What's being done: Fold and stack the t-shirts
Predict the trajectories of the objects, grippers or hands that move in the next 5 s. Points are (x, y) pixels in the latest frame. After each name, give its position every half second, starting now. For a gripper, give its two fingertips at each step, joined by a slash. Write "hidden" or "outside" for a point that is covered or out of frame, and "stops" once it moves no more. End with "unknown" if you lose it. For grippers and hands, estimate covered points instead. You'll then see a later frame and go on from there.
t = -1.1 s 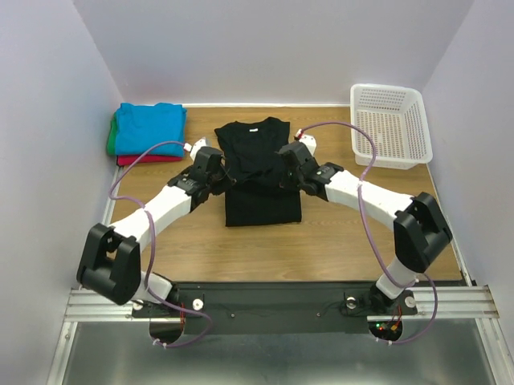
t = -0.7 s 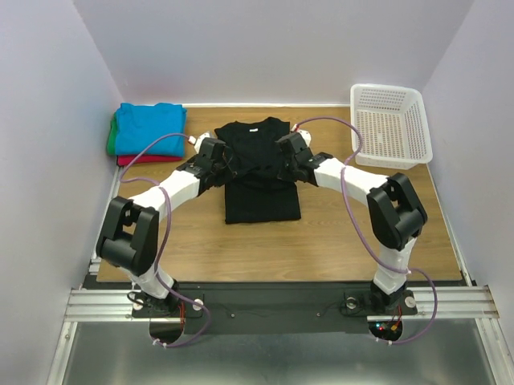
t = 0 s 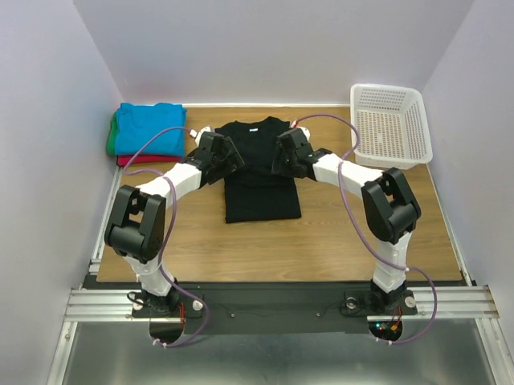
black t-shirt: (258, 170) (258, 170) (258, 170) (259, 174) (260, 183) (258, 189) (259, 183) (257, 181) (256, 177) stops
left gripper: (230, 172)/(244, 165) (218, 210)/(233, 199) (224, 219)/(232, 212) (228, 223)/(232, 219) (230, 229)/(233, 226) (226, 219)/(229, 217) (228, 193)/(230, 190) (217, 176)/(219, 174) (217, 164)/(219, 161) (219, 165)/(224, 160) (211, 168)/(228, 160)
right gripper: (285, 177)/(272, 171) (299, 199)/(284, 196) (303, 213)/(291, 210) (305, 218)/(297, 215) (308, 224)/(305, 221) (308, 206)/(306, 203) (302, 173)/(300, 170) (293, 155)/(291, 152) (289, 151)/(287, 148) (293, 153)/(288, 149) (307, 158)/(292, 154)

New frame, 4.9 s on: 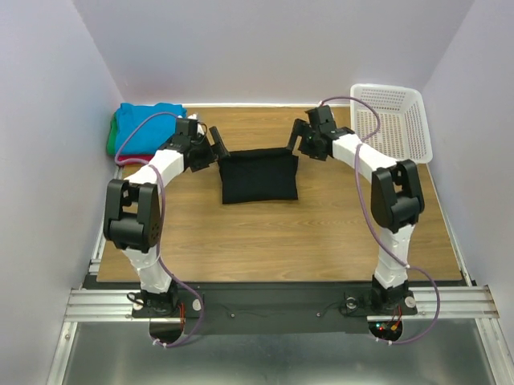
black t-shirt: (259, 176) (259, 175) (262, 171) (250, 165) (213, 142) (181, 120) (171, 121) (162, 122) (156, 122) (153, 121) (151, 121)
left gripper: (211, 165)/(228, 156) (215, 177)/(229, 171) (232, 171)/(240, 168) (231, 164)/(237, 162) (203, 129)/(207, 126) (178, 95)/(181, 92) (157, 96)/(160, 93) (136, 97)/(140, 94) (137, 112)/(146, 114) (153, 135)/(169, 148) (169, 158)/(192, 182)
right gripper: (304, 154)/(288, 150) (318, 171)/(302, 168) (324, 182)/(307, 178) (332, 193)/(313, 188) (335, 201)/(318, 197) (338, 209)/(323, 205) (338, 209)/(324, 206) (339, 209)/(324, 206) (341, 212)/(326, 208) (345, 216)/(328, 211) (348, 220)/(331, 213)

